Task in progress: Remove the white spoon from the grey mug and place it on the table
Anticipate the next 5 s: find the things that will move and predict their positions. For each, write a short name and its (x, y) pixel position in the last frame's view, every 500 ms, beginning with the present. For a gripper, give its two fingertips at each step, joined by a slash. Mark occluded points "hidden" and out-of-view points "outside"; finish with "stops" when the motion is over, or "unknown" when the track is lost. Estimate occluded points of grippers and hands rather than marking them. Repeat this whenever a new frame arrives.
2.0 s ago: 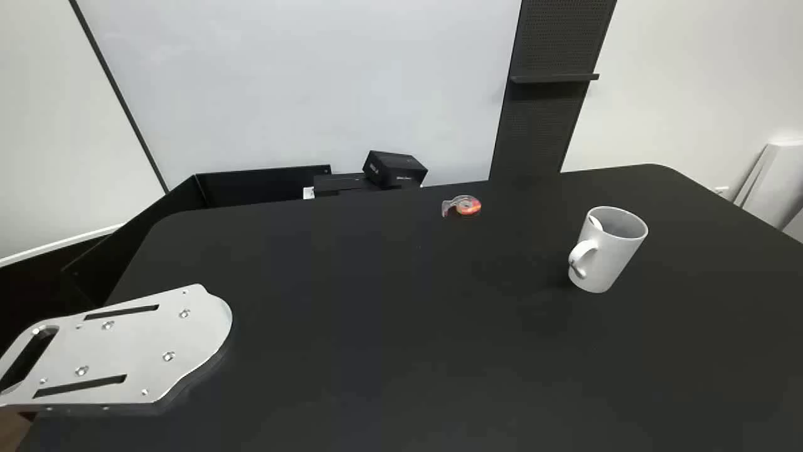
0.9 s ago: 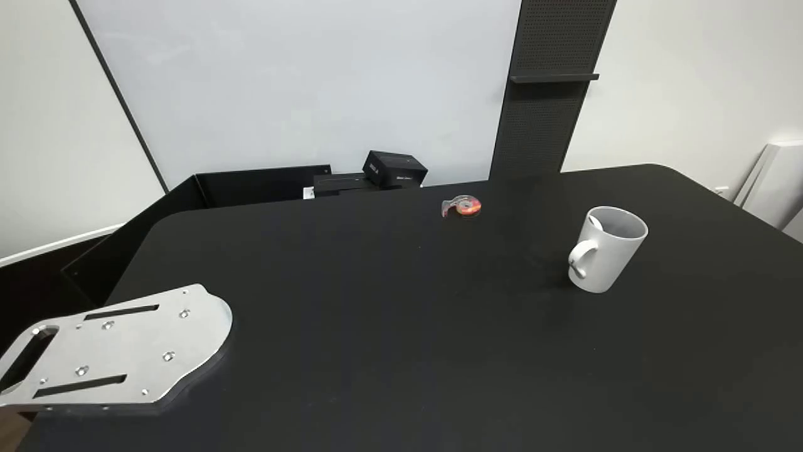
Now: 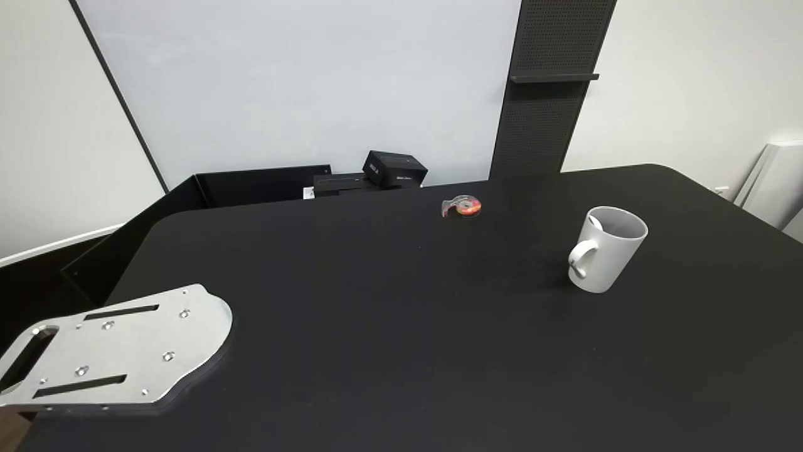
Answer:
gripper: outside outside outside outside/(780, 15) outside/(721, 24) (753, 36)/(671, 31) (718, 42)/(640, 32) (717, 42)/(640, 32) (706, 63)/(627, 56) (664, 100)/(589, 101) (646, 117)/(576, 120)

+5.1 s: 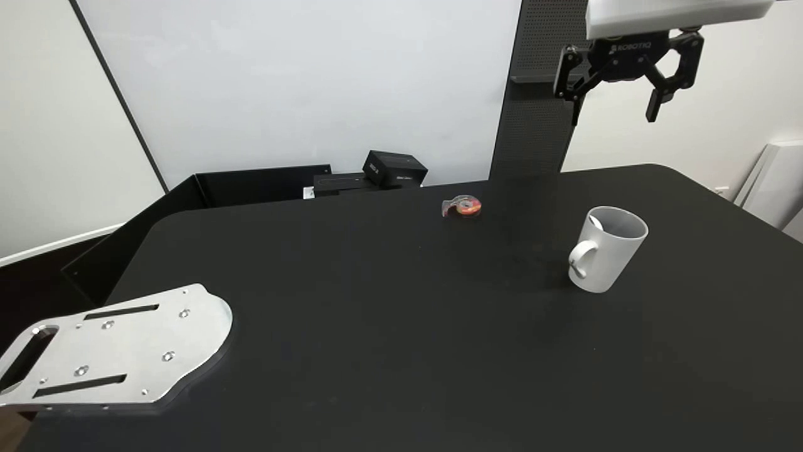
gripper: (645, 118)/(576, 122) (644, 135)/(575, 141) (644, 155)/(575, 163) (634, 175)/(567, 182) (621, 189)/(557, 194) (618, 201)/(557, 206) (621, 206)/(560, 211) (606, 212)/(576, 214) (593, 209)/(591, 209) (609, 206)/(580, 209) (625, 201)/(565, 208)

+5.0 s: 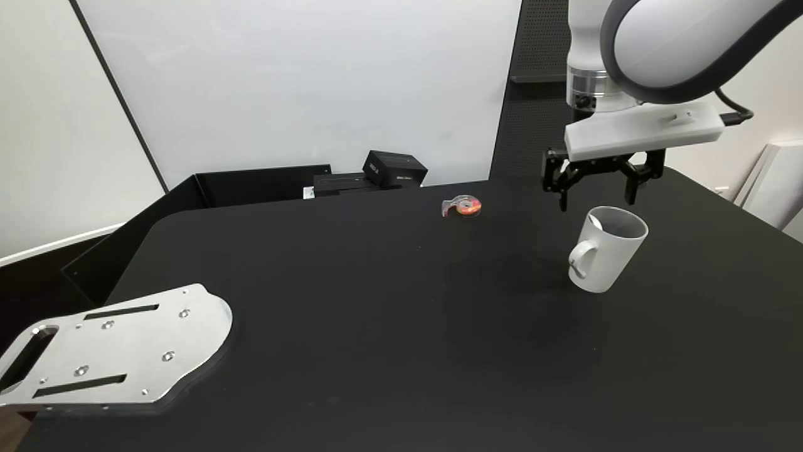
white plastic spoon: (598, 247) (598, 247) (598, 247) (598, 247) (598, 247) (597, 247) (585, 231) (573, 213) (561, 187) (536, 162) (479, 185)
grey mug: (607, 250) (607, 250) (607, 250) (607, 250) (607, 250) (606, 250) (594, 247) (581, 243) (572, 241) stops
gripper: (625, 201)/(565, 208) (627, 202)/(565, 209) (627, 204)/(565, 210) (624, 207)/(562, 212) (615, 210)/(558, 214) (595, 216)/(569, 218) (584, 213)/(580, 214) (579, 196)/(576, 196) (583, 147)/(581, 147) (568, 103)/(565, 104) (509, 137)/(506, 136)

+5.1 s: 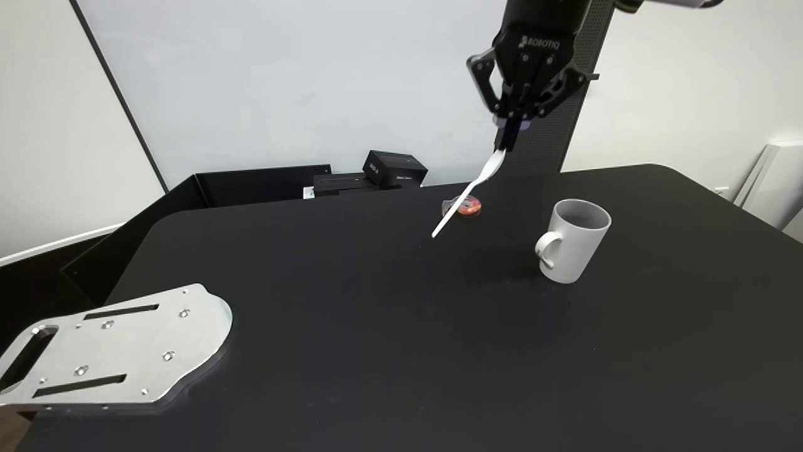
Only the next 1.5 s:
white plastic spoon: (472, 188) (460, 264) (453, 315) (451, 328)
gripper: (503, 149)/(500, 149) (483, 243)/(481, 242) (491, 289)/(488, 289) (512, 283)/(483, 281)

